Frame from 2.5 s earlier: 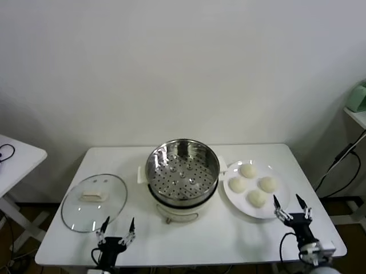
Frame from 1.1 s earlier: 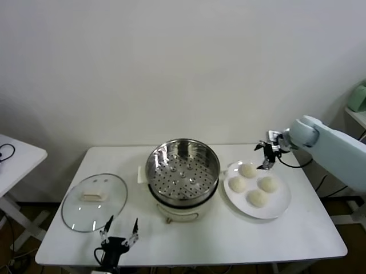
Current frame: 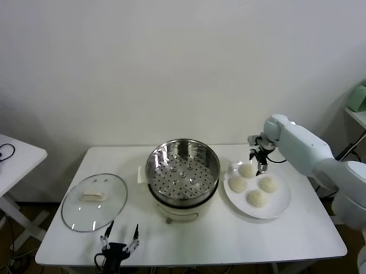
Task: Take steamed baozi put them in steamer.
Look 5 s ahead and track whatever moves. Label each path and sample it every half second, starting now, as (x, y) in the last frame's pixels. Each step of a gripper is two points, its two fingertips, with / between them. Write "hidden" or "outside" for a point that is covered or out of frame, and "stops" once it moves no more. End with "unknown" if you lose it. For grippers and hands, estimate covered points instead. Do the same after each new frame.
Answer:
white baozi: (248, 171) (248, 171) (247, 170) (248, 168) (245, 152) (219, 131) (190, 143) (185, 152) (181, 159) stops
robot's right gripper: (249, 161)/(255, 177) (248, 162)/(253, 178) (248, 163)/(253, 179) (249, 163)/(253, 175) (243, 137)/(249, 148) (206, 125)/(218, 136) (182, 145)/(196, 150) (177, 154)/(191, 158) (174, 154)/(189, 158) (177, 147)/(197, 154) (222, 130)/(239, 143)

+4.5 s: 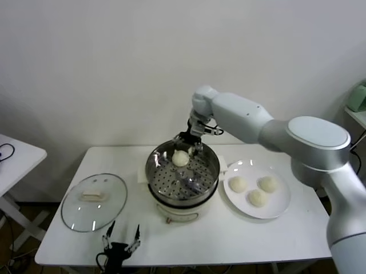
white baozi: (238, 184) (238, 184) (238, 184) (238, 184) (239, 183) (239, 180) (240, 178) (219, 169) (192, 158) (173, 159) (167, 172)
robot's right gripper: (177, 147)/(197, 154) (222, 130)/(239, 143) (245, 150)/(253, 168) (240, 167)/(245, 184) (238, 176)/(242, 194) (236, 177)/(241, 192) (239, 173)/(244, 185) (236, 141)/(241, 155) (191, 134)/(196, 150) (169, 158)/(174, 172) (164, 167)/(169, 182)

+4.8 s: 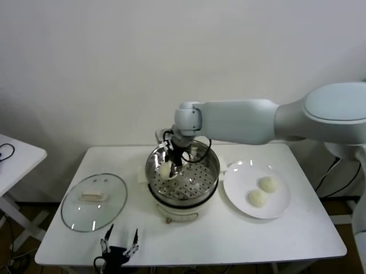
white baozi: (257, 198) (257, 198) (257, 198) (257, 198) (257, 198) (257, 198) (257, 197) (258, 195) (258, 193) (247, 186) (219, 173)
robot's right gripper: (165, 165)/(170, 179) (163, 168)/(168, 183) (176, 157)/(184, 176) (235, 156)/(245, 176) (259, 176)/(268, 197) (260, 184)/(269, 204) (257, 186)/(265, 205) (255, 188)/(263, 207) (255, 189)/(261, 204) (251, 169)/(259, 183) (216, 140)/(230, 152)

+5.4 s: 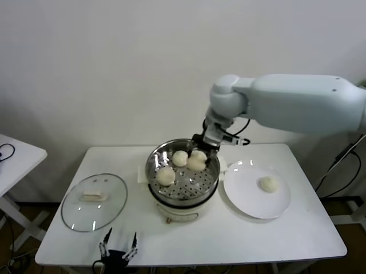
white baozi: (197, 162) (191, 173) (186, 185) (184, 190) stops
white baozi: (268, 184) (268, 184) (268, 184) (268, 184) (268, 184) (268, 184) (268, 184) (268, 183) (264, 173) (245, 147) (217, 152)
robot's right gripper: (186, 162)/(203, 168) (177, 186)/(194, 187) (173, 191)/(194, 192) (197, 164)/(220, 171) (254, 158)/(271, 175) (269, 170)/(281, 189) (269, 174)/(278, 192) (268, 178)/(275, 192) (266, 167)/(271, 179) (241, 135)/(248, 149) (213, 147)/(221, 161)

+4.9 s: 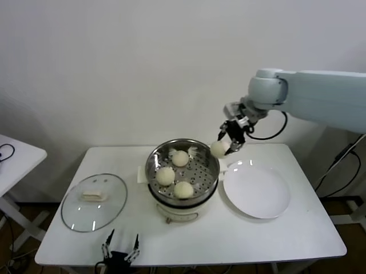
white baozi: (220, 149) (207, 164) (201, 171) stops
robot's left gripper: (114, 229)/(138, 234) (114, 229)/(137, 233) (113, 228)/(136, 232) (111, 227)/(135, 231) (111, 225)/(134, 229) (108, 221)/(132, 225) (100, 216)/(124, 218) (77, 200)/(101, 205) (72, 192)/(88, 201) (78, 189)/(88, 200) (82, 184)/(90, 195)
robot's right gripper: (218, 143)/(225, 157) (203, 160)/(209, 174) (198, 163)/(205, 179) (202, 145)/(208, 165) (213, 119)/(209, 141) (238, 116)/(223, 133) (275, 152)/(255, 161) (293, 188)/(271, 192) (295, 198)/(273, 200) (297, 199)/(276, 200) (298, 201)/(276, 201)

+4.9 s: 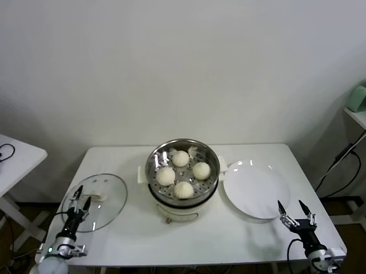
glass lid with white handle: (94, 203) (95, 201) (94, 201) (94, 201) (92, 197) (92, 182) (94, 162) (114, 155) (140, 157) (162, 161) (172, 164)
robot's left gripper: (81, 185)/(89, 196) (85, 181)/(93, 192) (89, 185)/(92, 190) (91, 188)/(92, 189) (88, 186)/(89, 187) (86, 168)/(87, 169) (87, 147)/(88, 148) (105, 137)/(106, 138) (136, 137)/(137, 138) (162, 142)/(162, 144) (175, 145)/(176, 147)

